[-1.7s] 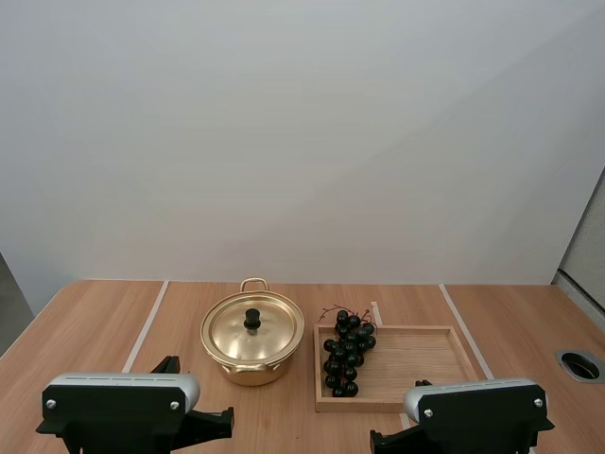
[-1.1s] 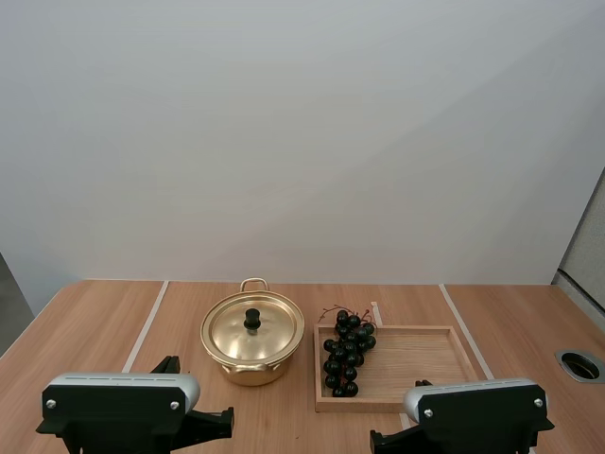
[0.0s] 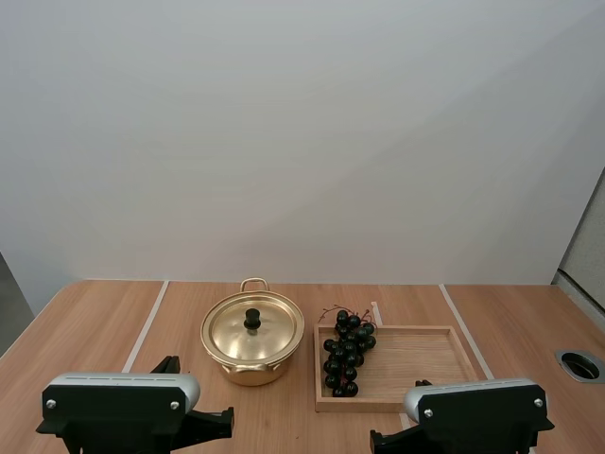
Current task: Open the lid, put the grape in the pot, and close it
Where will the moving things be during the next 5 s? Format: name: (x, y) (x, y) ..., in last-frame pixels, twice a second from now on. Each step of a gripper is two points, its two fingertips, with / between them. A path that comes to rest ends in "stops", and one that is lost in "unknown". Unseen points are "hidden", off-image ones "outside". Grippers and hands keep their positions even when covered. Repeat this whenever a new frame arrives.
gold pot lid with black knob: (252, 327) (252, 327) (252, 327) (252, 327) (252, 327) (252, 327) (253, 327) (254, 328) (253, 307) (246, 199) (240, 114)
robot's left gripper: (173, 368)/(173, 368) (148, 298)/(148, 298) (137, 289)/(137, 289) (122, 288)/(192, 294) (180, 253)/(231, 275) (220, 262)/(256, 286) (248, 300)/(277, 323) (246, 309)/(273, 333) (253, 316)/(263, 325) (249, 213)/(262, 224) (228, 91)/(247, 106)
robot's right gripper: (424, 394)/(424, 394) (431, 357)/(431, 357) (436, 310)/(436, 310) (397, 316)/(461, 313) (379, 347)/(436, 340) (365, 348)/(418, 343) (363, 345)/(416, 340) (363, 345)/(416, 340) (362, 344)/(415, 340) (353, 315)/(404, 310) (339, 325)/(383, 326)

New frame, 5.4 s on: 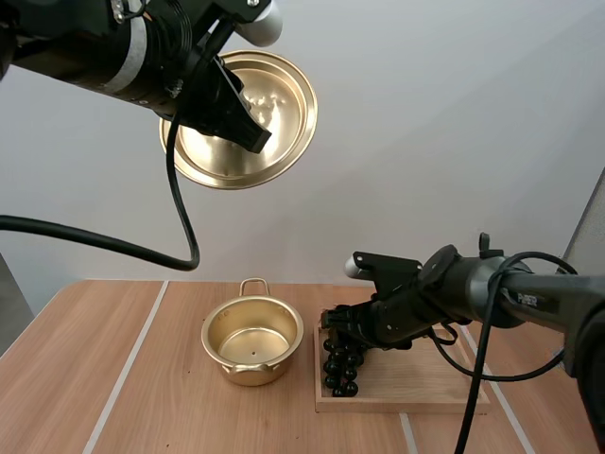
gold pot lid with black knob: (238, 120) (238, 123) (239, 126) (237, 120) (226, 80) (210, 39) (196, 12) (194, 7) (180, 7) (154, 2) (154, 2)
bunch of dark grapes: (347, 352) (347, 352) (350, 351) (355, 330) (322, 294) (285, 290) (263, 310) (252, 320) (244, 333) stops
robot's left gripper: (226, 101)/(245, 116) (226, 105)/(245, 119) (226, 107)/(245, 121) (226, 107)/(245, 121) (207, 48)/(231, 65) (185, 8)/(213, 29) outside outside outside outside outside
robot's right gripper: (330, 338)/(371, 343) (329, 349)/(369, 353) (333, 357)/(366, 360) (336, 347)/(365, 348) (321, 302)/(350, 299) (245, 282)/(273, 274) (241, 322)/(265, 314) (235, 332)/(270, 320) (226, 299)/(265, 285) (245, 262)/(287, 246) (266, 246)/(267, 246)

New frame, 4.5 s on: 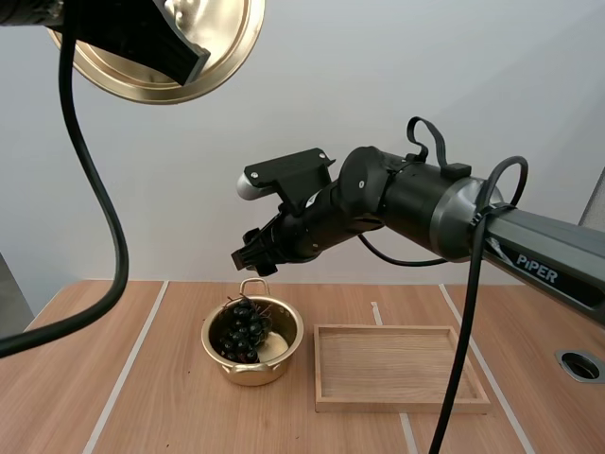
gold pot lid with black knob: (154, 2) (154, 2) (153, 2) (156, 12) (157, 16) (157, 16) (157, 16) (157, 16) (157, 16) (160, 27) (183, 91)
bunch of dark grapes: (244, 333) (244, 333) (244, 333) (244, 333) (244, 333) (245, 333) (254, 333) (262, 331) (244, 335) stops
robot's left gripper: outside outside outside outside/(166, 10) outside/(166, 10) outside/(166, 10) outside/(166, 11) outside/(166, 10) outside/(166, 10) outside/(166, 10) (176, 64)/(197, 85)
robot's right gripper: (245, 262)/(287, 246) (266, 246)/(267, 246) (263, 286)/(263, 286) (228, 280)/(228, 280) (234, 309)/(234, 309) (250, 317)/(250, 317) (263, 324)/(263, 324) (270, 318)/(270, 318) (267, 281)/(267, 281) (303, 284)/(303, 284) (378, 308)/(378, 308)

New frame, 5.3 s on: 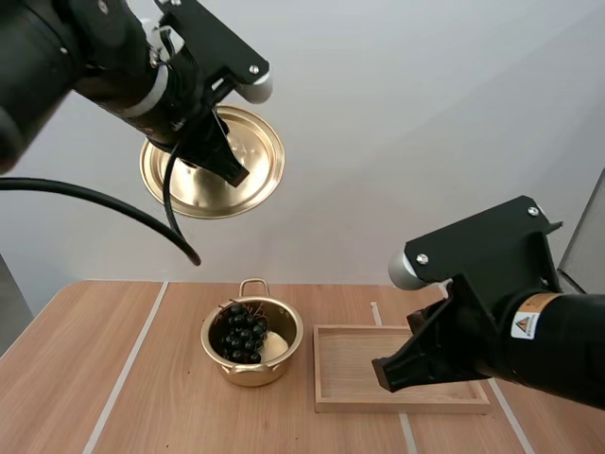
gold pot lid with black knob: (212, 162) (233, 233) (250, 293) (250, 308) (252, 322) (252, 327) stops
robot's left gripper: (209, 143)/(224, 158) (247, 214)/(258, 225) (249, 284)/(258, 296) (250, 302)/(258, 313) (252, 314)/(260, 326) (252, 315)/(261, 327) (242, 278)/(265, 313) (223, 243)/(256, 286) (232, 273)/(232, 273) (219, 291)/(219, 291) (157, 260)/(157, 260)
robot's right gripper: (414, 326)/(414, 326) (423, 336)/(423, 336) (424, 337)/(424, 337) (424, 337)/(424, 337) (424, 337)/(424, 337) (424, 337)/(424, 337) (424, 337)/(424, 337) (422, 338)/(422, 338) (418, 337)/(418, 337) (411, 312)/(411, 312) (435, 298)/(435, 298)

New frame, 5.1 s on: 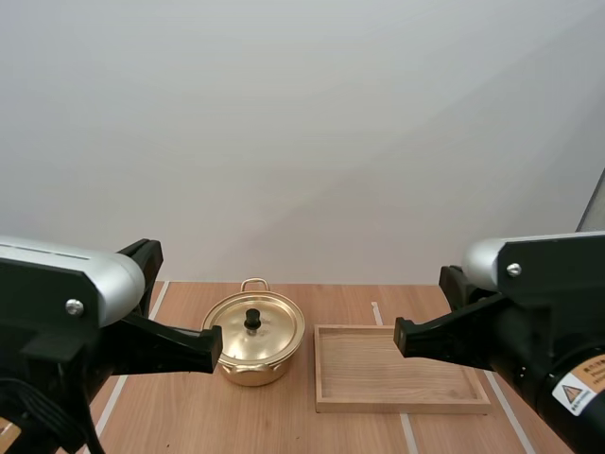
robot's left gripper: (150, 254)/(150, 254) (128, 252)/(128, 252) (133, 266)/(133, 266) (165, 327)/(165, 327) (180, 367)/(180, 367) (184, 383)/(184, 383) stops
robot's right gripper: (445, 281)/(445, 281) (504, 246)/(504, 246) (489, 266)/(489, 266) (444, 333)/(444, 333) (432, 381)/(432, 381) (434, 400)/(434, 400) stops

